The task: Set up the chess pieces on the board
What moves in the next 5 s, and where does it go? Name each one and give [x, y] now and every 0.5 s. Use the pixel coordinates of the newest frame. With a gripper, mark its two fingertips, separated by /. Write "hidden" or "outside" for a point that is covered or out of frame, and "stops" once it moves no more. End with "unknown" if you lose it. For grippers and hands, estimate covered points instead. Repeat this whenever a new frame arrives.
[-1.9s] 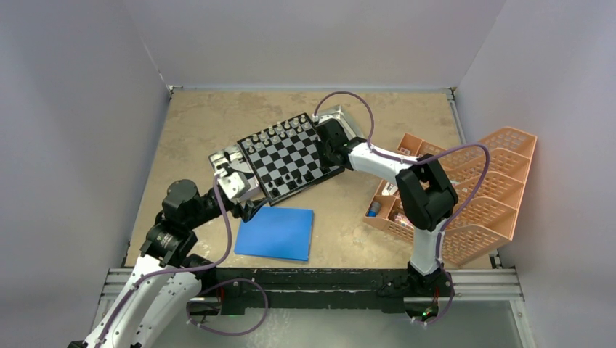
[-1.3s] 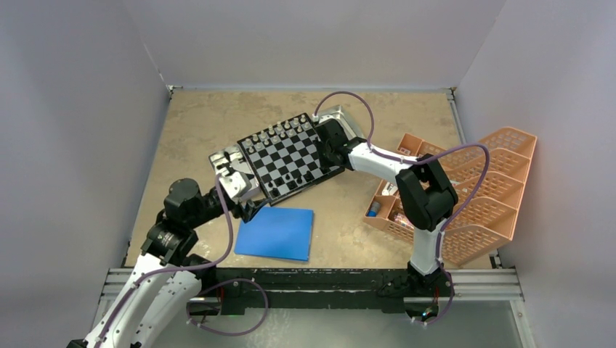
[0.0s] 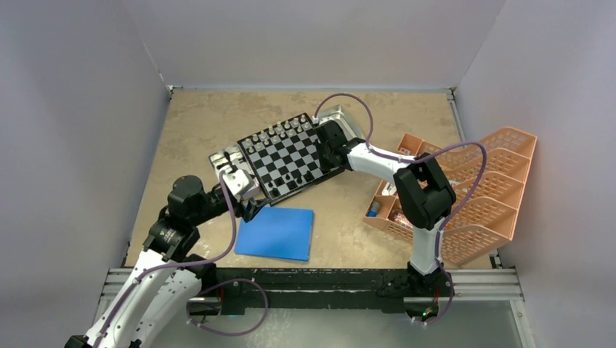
robot's left gripper: [256, 177]/[270, 198] [248, 169]/[268, 185] [236, 161]/[248, 162] [226, 161]/[236, 157] [228, 175]/[234, 170] [233, 181]/[238, 175] [232, 185]/[236, 181] [235, 185]/[239, 182] [235, 185]/[238, 182] [233, 184]/[234, 182] [229, 178]/[231, 177]
robot's right gripper: [323, 164]/[326, 163] [319, 161]/[331, 158] [321, 143]/[342, 139] [323, 136]/[343, 130] stops

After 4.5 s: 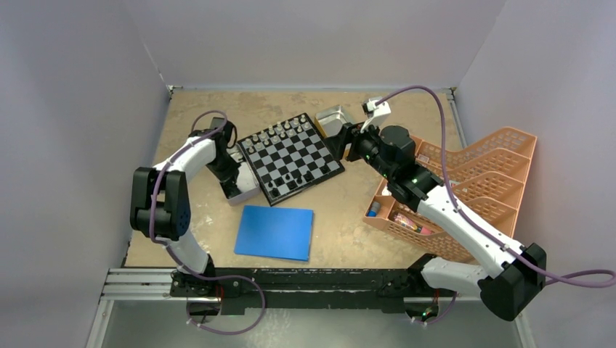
black chess piece: [235, 186] [231, 178] [244, 149] [284, 157] [295, 169] [297, 173] stops
robot's left gripper: [232, 183]/[234, 182] [229, 176]/[231, 175] [244, 146]/[245, 145] [285, 156]/[287, 156] [298, 163]/[300, 163] [297, 171]/[299, 171] [295, 171]/[297, 171] [296, 171]/[297, 171] [296, 170]/[298, 170] [295, 169]/[299, 169] [289, 155]/[294, 155]
robot's right gripper: [326, 138]/[344, 133] [326, 139]/[344, 133] [330, 140]/[349, 134] [338, 139]/[357, 134] stops

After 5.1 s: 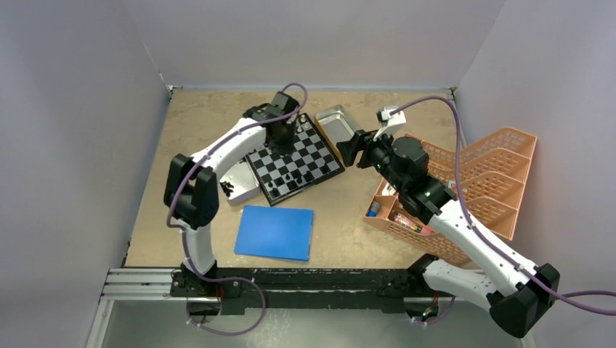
robot's left gripper: [285, 154]/[290, 154] [240, 158]/[244, 155] [235, 159]/[237, 156] [234, 165]/[236, 161] [235, 162]/[236, 157] [240, 168]/[241, 162] [238, 167]/[238, 160] [238, 165]/[237, 158] [238, 163]/[238, 157] [237, 164]/[237, 162] [230, 150]/[230, 148]

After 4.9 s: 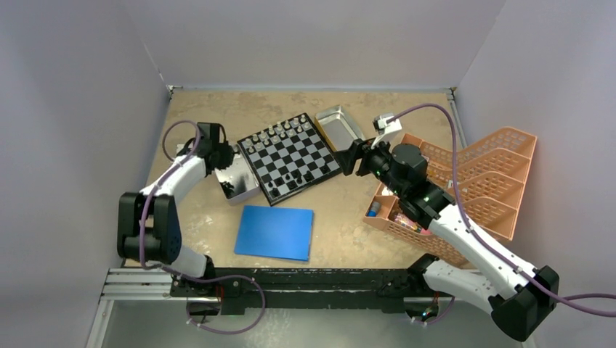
black chess pawn: hidden [246, 131] [272, 147] [280, 154] [280, 154] [280, 154] [281, 157] [284, 161] stops
robot's left gripper: [231, 154]/[231, 152] [235, 128]/[236, 126] [277, 149]/[278, 149] [281, 154]/[281, 155] [281, 153]/[281, 153] [280, 152]/[281, 152] [279, 159]/[280, 159] [279, 160]/[283, 163] [283, 163]/[285, 164] stops
robot's right gripper: [335, 152]/[354, 146] [325, 155]/[340, 146] [290, 159]/[304, 146] [280, 158]/[292, 146] [278, 160]/[288, 151] [278, 163]/[284, 157] [285, 161]/[287, 159] [288, 166]/[290, 163] stops

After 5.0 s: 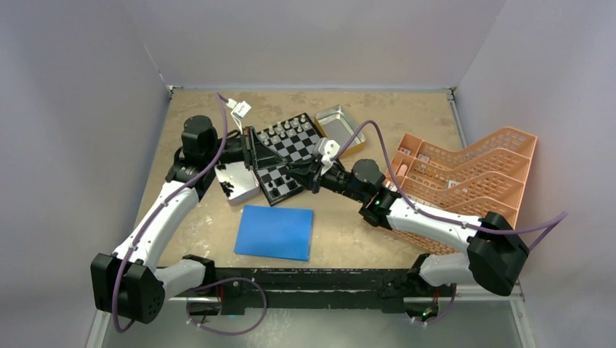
black chess pawn: [286, 163] [286, 162] [287, 161] [288, 158] hidden hidden hidden hidden [304, 169] stops
robot's left gripper: [286, 159]/[287, 160] [287, 160]/[288, 160] [287, 161]/[288, 162] [288, 161]/[289, 162] [282, 130]/[283, 130] [306, 142]/[307, 142] [307, 154]/[309, 155] [305, 162]/[307, 162] [305, 163]/[306, 164] stops
robot's right gripper: [285, 169]/[286, 166] [284, 170]/[286, 167] [284, 170]/[286, 167] [283, 171]/[290, 161] [305, 162]/[330, 146] [333, 159]/[361, 151] [348, 158]/[376, 151] [348, 158]/[376, 152] [345, 159]/[373, 152] [344, 160]/[371, 152] [339, 162]/[366, 153]

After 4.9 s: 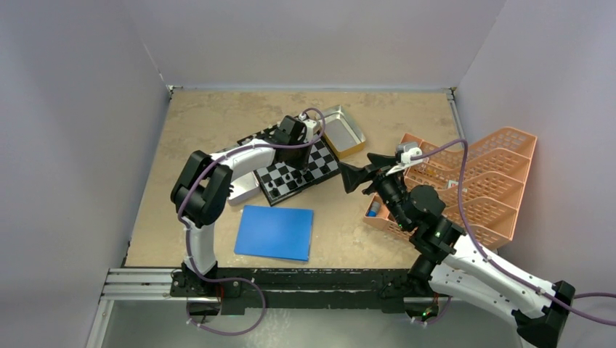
robot's left gripper: [304, 166]/[308, 167] [306, 158]/[311, 160] [264, 134]/[272, 134] [224, 155]/[230, 151] [224, 156]/[230, 152] [226, 160]/[231, 157] [227, 161]/[230, 159] [228, 160]/[230, 158] [236, 153]/[239, 152] [259, 165]/[261, 165] [289, 188]/[291, 189]
robot's right gripper: [340, 161]/[367, 153] [337, 164]/[364, 154] [334, 163]/[360, 152] [334, 163]/[361, 152] [337, 162]/[363, 151] [337, 163]/[364, 151] [340, 162]/[367, 151] [341, 163]/[367, 152] [335, 165]/[363, 155] [316, 189]/[337, 168] [307, 193]/[312, 179]

